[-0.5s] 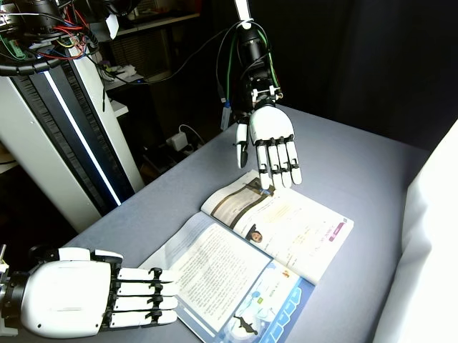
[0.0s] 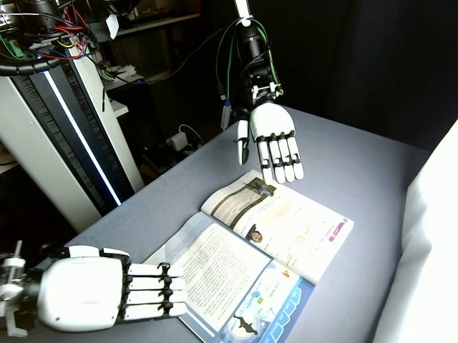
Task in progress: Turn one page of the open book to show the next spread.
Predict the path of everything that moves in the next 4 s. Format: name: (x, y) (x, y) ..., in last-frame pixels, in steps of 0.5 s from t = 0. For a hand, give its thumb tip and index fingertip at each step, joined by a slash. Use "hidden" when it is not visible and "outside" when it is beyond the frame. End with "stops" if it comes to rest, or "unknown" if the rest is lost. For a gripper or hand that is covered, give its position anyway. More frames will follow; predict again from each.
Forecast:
printed book page: (228, 283) (234, 280) (241, 277) (248, 274) (265, 240) (281, 228) (283, 226) (279, 224) (279, 224)
left white robot hand: (129, 257)/(182, 271) (138, 254)/(192, 268) (148, 251)/(201, 265) (157, 248)/(210, 262) (189, 214)/(238, 219) (211, 187)/(259, 185) (219, 166)/(271, 160) (215, 158)/(282, 143) (187, 188)/(251, 186)
right white robot hand: (242, 164)/(269, 183) (245, 161)/(273, 179) (249, 158)/(277, 174) (253, 156)/(281, 170) (261, 147)/(290, 156) (269, 140)/(296, 144) (274, 133)/(301, 134) (268, 135)/(298, 137) (260, 143)/(289, 147)

